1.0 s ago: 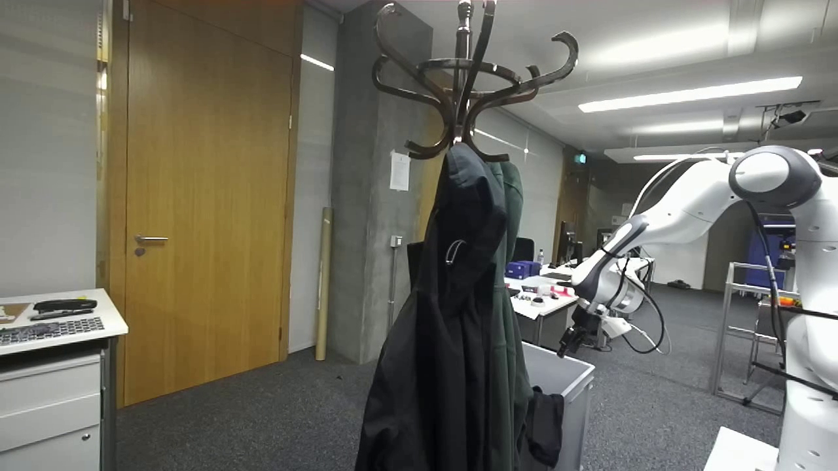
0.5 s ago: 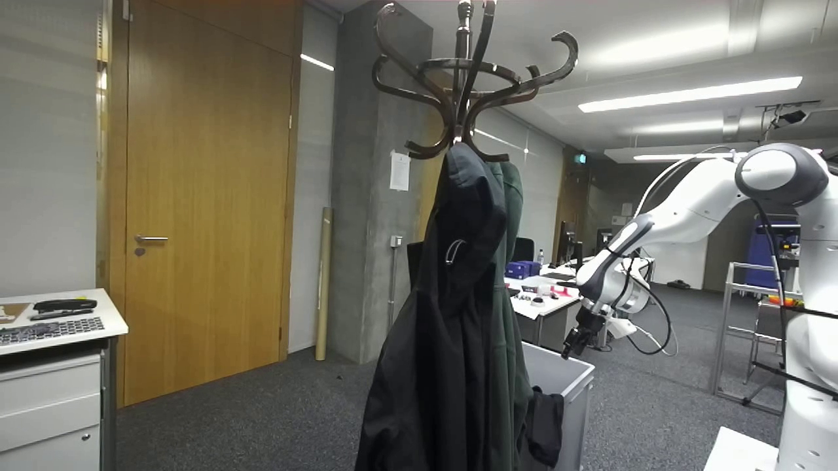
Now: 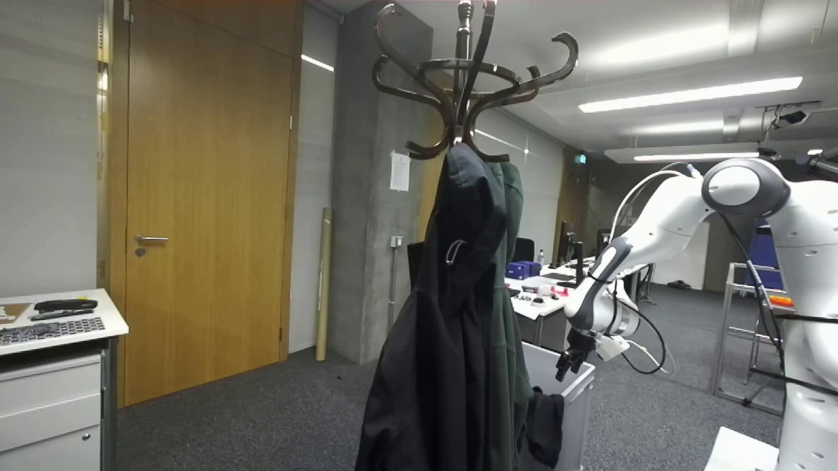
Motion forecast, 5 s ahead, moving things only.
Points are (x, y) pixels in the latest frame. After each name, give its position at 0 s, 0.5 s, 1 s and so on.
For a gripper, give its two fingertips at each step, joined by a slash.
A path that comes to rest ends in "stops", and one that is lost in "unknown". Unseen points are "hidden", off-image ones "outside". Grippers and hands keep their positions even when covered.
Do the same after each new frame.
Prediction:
black cloth: (542, 427) (542, 427) (542, 427) (542, 427) (542, 427) (542, 427) (542, 427) (542, 427) (542, 426) (542, 418) (544, 396)
gripper: (573, 370)/(559, 379) (572, 382)/(558, 394) (571, 381)/(558, 395) (568, 382)/(557, 397) (561, 382)/(551, 396) (556, 387)/(548, 399) (557, 385)/(553, 400) (554, 388)/(553, 401) (551, 396)/(551, 400) (548, 390)/(548, 391) (548, 367)/(548, 368)

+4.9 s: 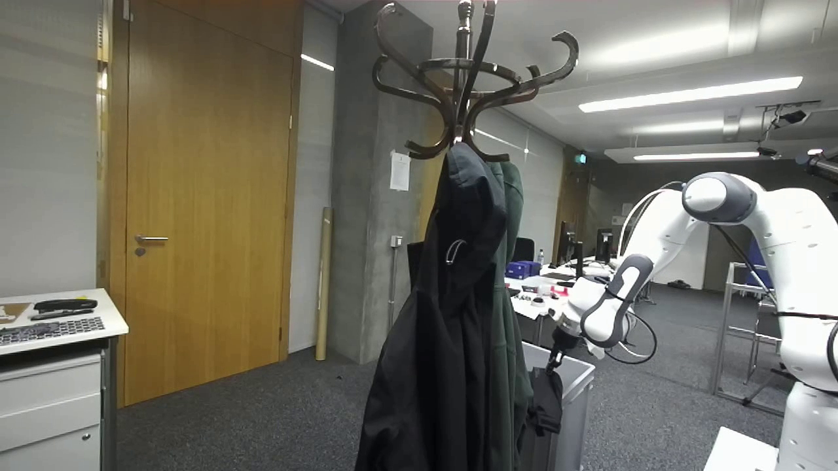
black cloth: (543, 400) (546, 366) (546, 369) (547, 380) (548, 391) stops
gripper: (547, 372)/(547, 372) (553, 339)/(553, 339) (550, 328)/(548, 331) (545, 326)/(539, 336) (539, 335)/(532, 349) (552, 340)/(547, 355) (576, 338)/(571, 352) (599, 337)/(591, 347) (593, 322)/(585, 330) stops

